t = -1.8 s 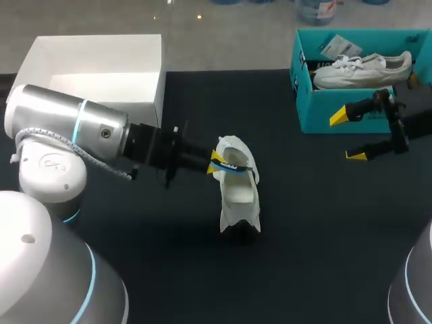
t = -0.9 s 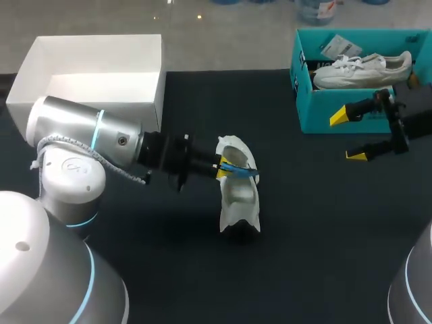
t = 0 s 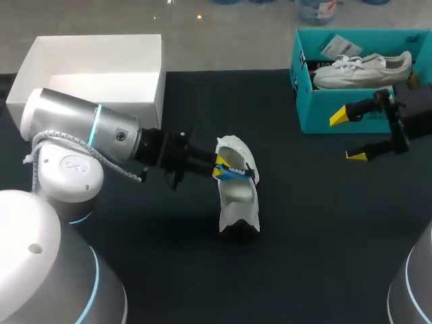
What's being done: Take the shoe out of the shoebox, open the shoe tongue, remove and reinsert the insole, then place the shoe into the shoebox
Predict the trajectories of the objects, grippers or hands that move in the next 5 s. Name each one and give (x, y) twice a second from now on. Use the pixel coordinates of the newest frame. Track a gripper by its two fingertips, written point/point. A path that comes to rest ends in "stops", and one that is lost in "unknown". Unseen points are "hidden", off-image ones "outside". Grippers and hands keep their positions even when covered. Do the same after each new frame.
black and blue insole: (236, 173) (253, 177) (257, 176) (251, 174) (247, 185) (244, 195) (244, 191) stops
robot's left gripper: (228, 169)/(227, 171) (248, 172)/(247, 175) (251, 175)/(250, 178) (246, 169)/(245, 172) (240, 188)/(240, 191) (237, 192)/(237, 195) (240, 184)/(240, 187) (243, 177)/(240, 191) (237, 194)/(236, 196) (240, 184)/(239, 186) (243, 181)/(240, 197)

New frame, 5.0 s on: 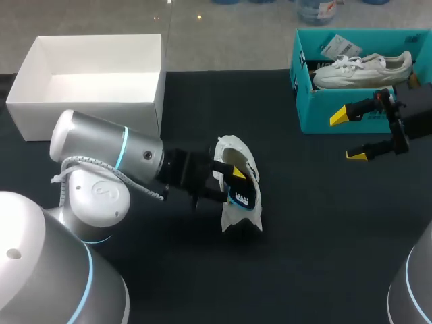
black and blue insole: (242, 190) (241, 185) (241, 182) (241, 182) (241, 178) (242, 176) (242, 179) stops
robot's left gripper: (243, 181)/(240, 197) (235, 194)/(235, 196) (240, 187)/(240, 190) (241, 185)/(239, 198) (238, 190)/(237, 192) (241, 184)/(241, 186) (239, 188)/(237, 196) (244, 196)/(244, 197) (240, 182)/(237, 195) (239, 199)/(239, 200) (243, 185)/(240, 194)

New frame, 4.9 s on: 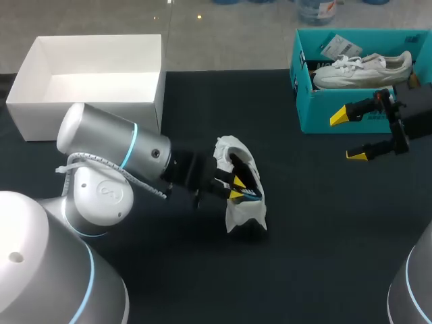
robot's left gripper: (243, 190)/(242, 194) (246, 163)/(232, 191) (248, 159)/(223, 180) (238, 162)/(234, 164) (235, 179)/(234, 179) (243, 194)/(243, 194) (248, 211)/(247, 211) (248, 212)/(248, 212) (248, 214)/(247, 214) (249, 212)/(248, 212) (244, 203)/(244, 203)

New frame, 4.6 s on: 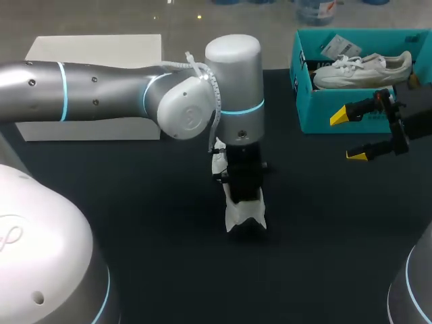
robot's left gripper: (249, 208)/(248, 208) (245, 206)/(244, 206) (246, 175)/(246, 175) (241, 174)/(240, 174) (251, 175)/(230, 178) (256, 167)/(222, 172) (249, 144)/(226, 149) (228, 155)/(228, 155) (237, 158)/(237, 158) (237, 164)/(236, 164) (237, 163)/(236, 163)

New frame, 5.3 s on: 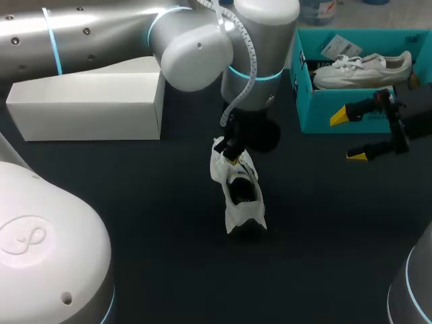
white and black sneaker: (240, 190) (240, 190) (240, 190) (240, 190) (240, 190) (240, 190) (238, 189) (233, 177) (238, 137) (235, 102) (220, 86)
black and blue insole: (240, 186) (240, 186) (240, 186) (240, 186) (240, 186) (240, 186) (239, 185) (235, 174) (240, 144) hidden hidden
robot's left gripper: (232, 163)/(232, 163) (233, 164)/(232, 164) (243, 174)/(244, 177) (243, 185)/(245, 209) (247, 192)/(252, 220) (243, 207)/(249, 236) (245, 215)/(248, 231) (247, 219)/(247, 224) (246, 183)/(246, 188) (245, 146)/(245, 152) (240, 142)/(240, 147)

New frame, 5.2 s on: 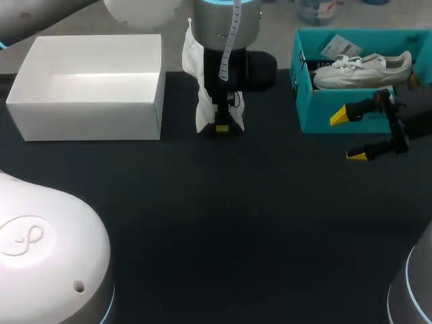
white and black sneaker: (214, 79) (157, 51) (93, 38) (70, 36) (47, 33) (37, 31) (44, 32) (54, 36) (65, 43) (69, 51) (74, 59)
robot's left gripper: (221, 124)/(221, 129) (157, 86)/(156, 90) (91, 64)/(90, 67) (37, 65)/(36, 69) (24, 57)/(22, 61) (28, 57)/(26, 60) (9, 53)/(4, 56) (9, 53)/(2, 54) (6, 46)/outside (8, 50)/(3, 48) (11, 50)/(5, 48)

